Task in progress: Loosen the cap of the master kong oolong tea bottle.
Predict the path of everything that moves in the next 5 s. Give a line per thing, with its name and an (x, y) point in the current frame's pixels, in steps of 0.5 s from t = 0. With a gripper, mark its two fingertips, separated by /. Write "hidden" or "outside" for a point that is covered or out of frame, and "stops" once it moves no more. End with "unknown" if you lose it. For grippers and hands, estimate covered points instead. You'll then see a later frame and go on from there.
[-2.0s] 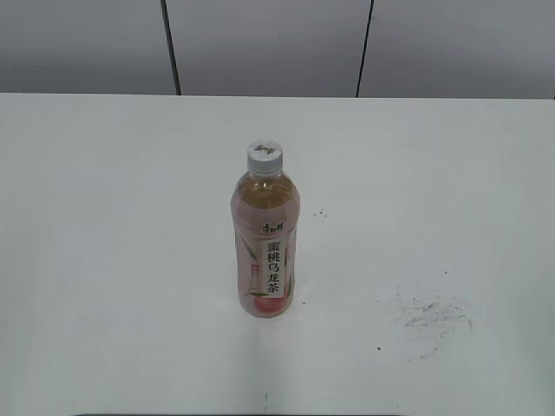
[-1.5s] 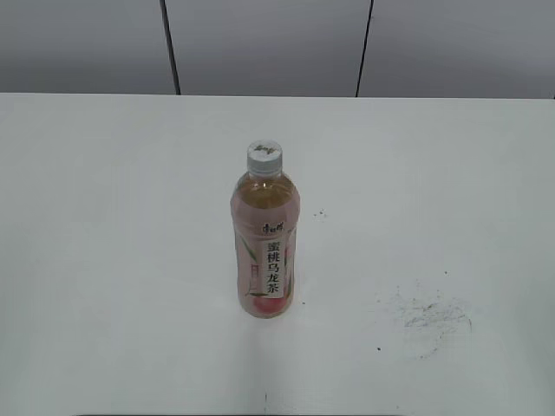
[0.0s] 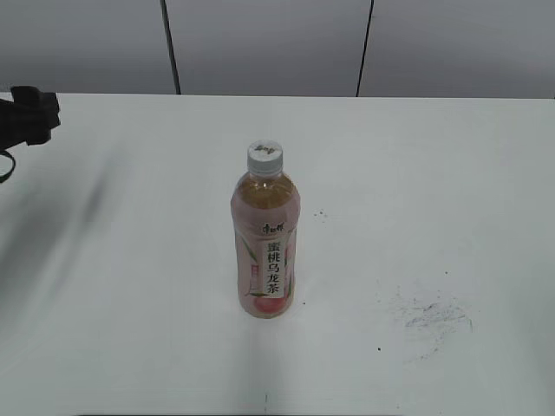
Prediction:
robot's left gripper: (0, 97)/(51, 94) (60, 109)/(103, 120) (131, 159)/(159, 190) (204, 195)/(225, 228) (253, 189)/(273, 227) (292, 196)/(313, 233) (299, 197)/(317, 224) stops
robot's right gripper: outside outside outside outside outside outside outside outside outside (442, 52)/(473, 42) (311, 90)/(354, 88)

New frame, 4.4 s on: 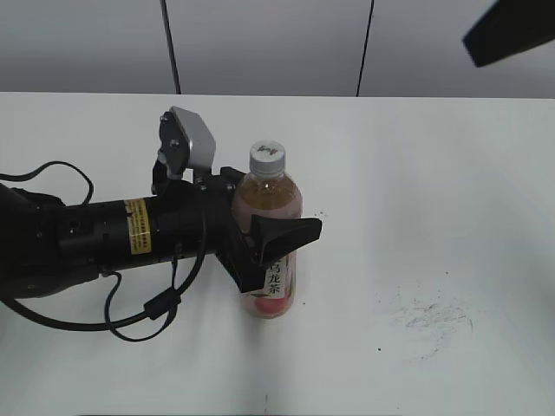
robot's right gripper: (468, 59)/(498, 46) (324, 76)/(367, 75) (241, 137)/(285, 132) (238, 150)/(285, 144) (239, 154)/(280, 149) (239, 155)/(280, 149) (246, 174)/(286, 166) (254, 173)/(283, 166) (254, 157)/(275, 143) (261, 160)/(268, 139) (262, 158)/(256, 143)

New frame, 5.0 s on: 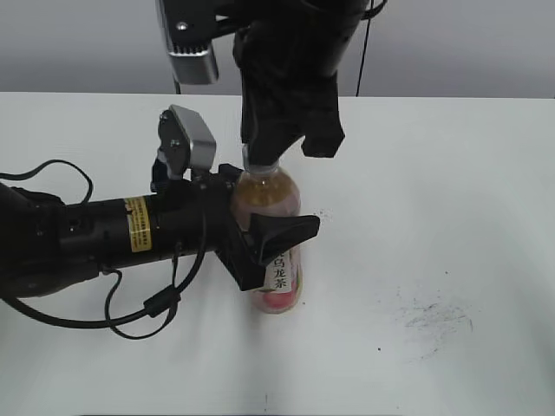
robot's left gripper: (299, 194)/(317, 223) (299, 195)/(316, 224) (306, 206)/(321, 240) stops
robot's right gripper: (262, 158)/(256, 143) (262, 158)/(257, 138) (241, 148)/(282, 123) (251, 177)/(297, 156) (248, 183)/(287, 166) (249, 185)/(286, 168) (259, 184)/(279, 169) (269, 187)/(267, 163) (281, 185)/(255, 164) (282, 184)/(255, 162) (260, 196)/(268, 160)

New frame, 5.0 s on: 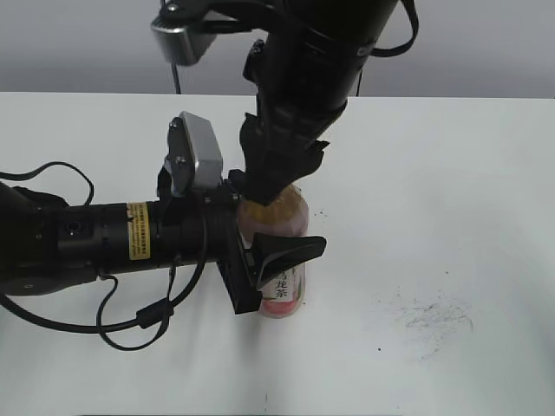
robot's right gripper: (259, 195)/(269, 161) (262, 182)/(293, 166) (259, 180)/(292, 167) (255, 173)/(293, 158) (249, 166)/(287, 147) (247, 177)/(280, 158) (246, 176)/(281, 157) (256, 183)/(291, 163) (262, 181)/(284, 166) (265, 188)/(271, 164) (274, 190)/(257, 165)

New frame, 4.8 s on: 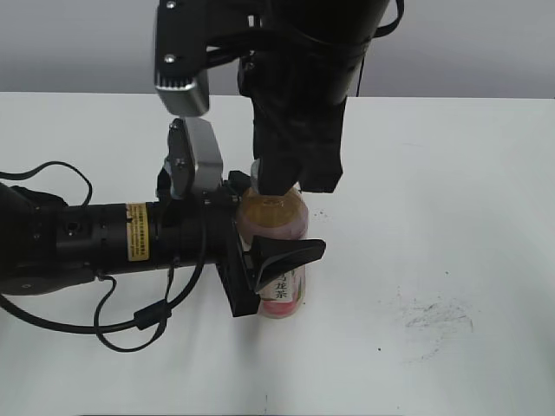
robot's right gripper: (270, 190)/(263, 164) (280, 186)/(253, 168) (282, 181)/(250, 172) (279, 207)/(243, 154) (254, 196)/(282, 157) (255, 180)/(297, 163) (257, 179)/(286, 168) (263, 184)/(280, 164) (277, 185)/(265, 160) (287, 178)/(256, 166) (292, 188)/(251, 156)

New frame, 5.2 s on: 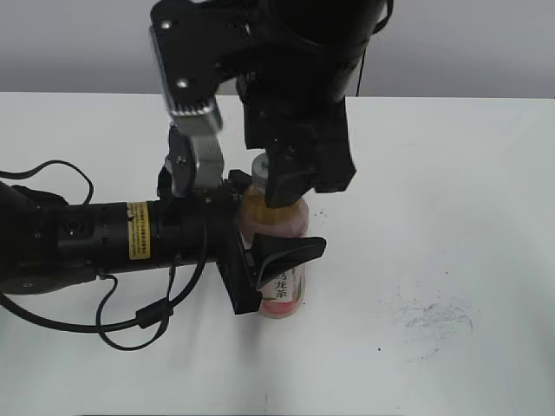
robot's right gripper: (278, 198)/(260, 150) (250, 189)/(288, 159) (260, 176)/(295, 161) (267, 180)/(284, 160) (275, 187)/(260, 162) (282, 179)/(250, 170) (282, 184)/(246, 170) (253, 208)/(256, 158) (250, 185)/(281, 165) (257, 182)/(279, 165) (270, 187)/(265, 161)

